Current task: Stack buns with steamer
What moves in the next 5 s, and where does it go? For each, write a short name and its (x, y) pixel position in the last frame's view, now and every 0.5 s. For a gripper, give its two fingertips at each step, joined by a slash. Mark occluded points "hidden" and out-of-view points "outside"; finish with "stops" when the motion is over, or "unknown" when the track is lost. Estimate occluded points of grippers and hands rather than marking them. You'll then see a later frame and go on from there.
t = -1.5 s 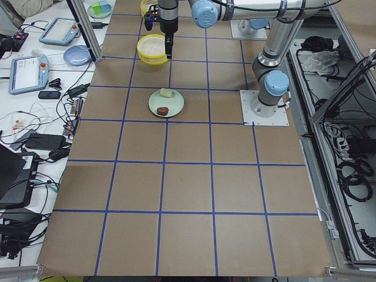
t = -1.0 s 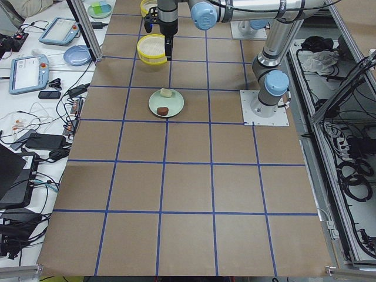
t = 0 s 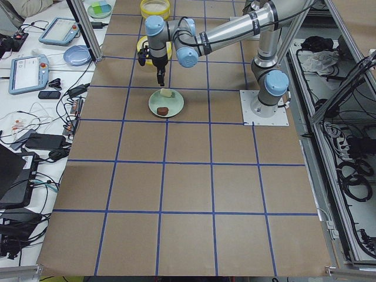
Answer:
pale cream bun: (166, 93) (166, 93) (166, 93) (162, 87) (154, 74) (148, 65) hidden hidden hidden hidden hidden
robot's left gripper: (163, 86)/(164, 73) (162, 94)/(163, 82) (162, 98)/(163, 86) (162, 95)/(162, 90) (154, 88)/(154, 87) (143, 58)/(143, 57) (145, 44)/(145, 43) (147, 47)/(147, 46) (148, 50)/(147, 39) (144, 51)/(143, 37) (144, 73)/(144, 60)
robot's right gripper: outside outside outside outside outside outside outside outside (160, 1)/outside (159, 4)/outside (159, 3)/(159, 1)

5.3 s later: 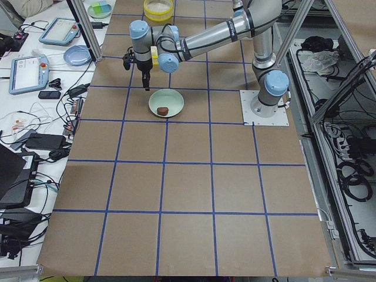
brown bun: (163, 110) (163, 110) (163, 110) (159, 107) (156, 104) (152, 100) (152, 92) stops
yellow steamer tier: (159, 9) (157, 7) (155, 6) (153, 13) (151, 21) (149, 29) (149, 38) (150, 41) (151, 42) stops
robot's left gripper: (148, 90)/(149, 78) (156, 109)/(156, 98) (160, 114)/(160, 103) (163, 114)/(162, 106) (162, 111)/(162, 110) (153, 101)/(152, 100) (151, 91)/(151, 90) (153, 90)/(153, 89) stops
robot's right gripper: (159, 1)/(159, 1) outside outside (154, 10)/(154, 10) (152, 18)/(153, 18) (153, 23)/(153, 22) (154, 27)/(155, 26) (155, 29)/(156, 28) (157, 31)/(157, 30) stops

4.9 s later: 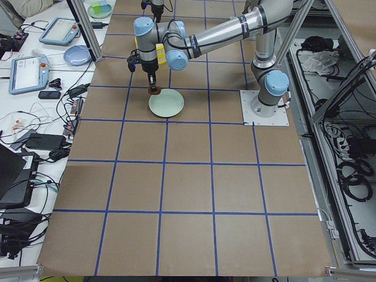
brown bun: (154, 90) (154, 91) (152, 82) (150, 62) (148, 40) (149, 42) (150, 43) (150, 45) stops
robot's left gripper: (155, 91)/(155, 90) (155, 91)/(155, 90) (153, 86)/(153, 85) (148, 62)/(148, 61) (147, 41)/(147, 39) (149, 39)/(148, 38) (150, 41)/(150, 40) (151, 45)/(148, 33) (152, 43)/(149, 29) (144, 45)/(142, 31) (144, 65)/(144, 51)
robot's right gripper: (158, 32)/(158, 31) (156, 32)/(159, 26) (160, 11)/(162, 4) outside outside outside outside outside outside outside outside

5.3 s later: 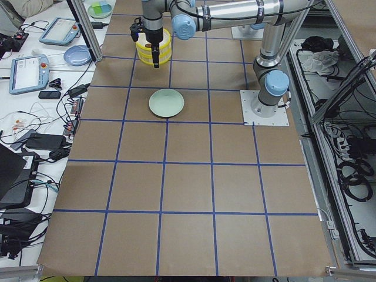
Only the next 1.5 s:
robot's left gripper: (156, 68)/(156, 56) (166, 62)/(166, 50) (170, 60)/(170, 48) (171, 61)/(171, 49)

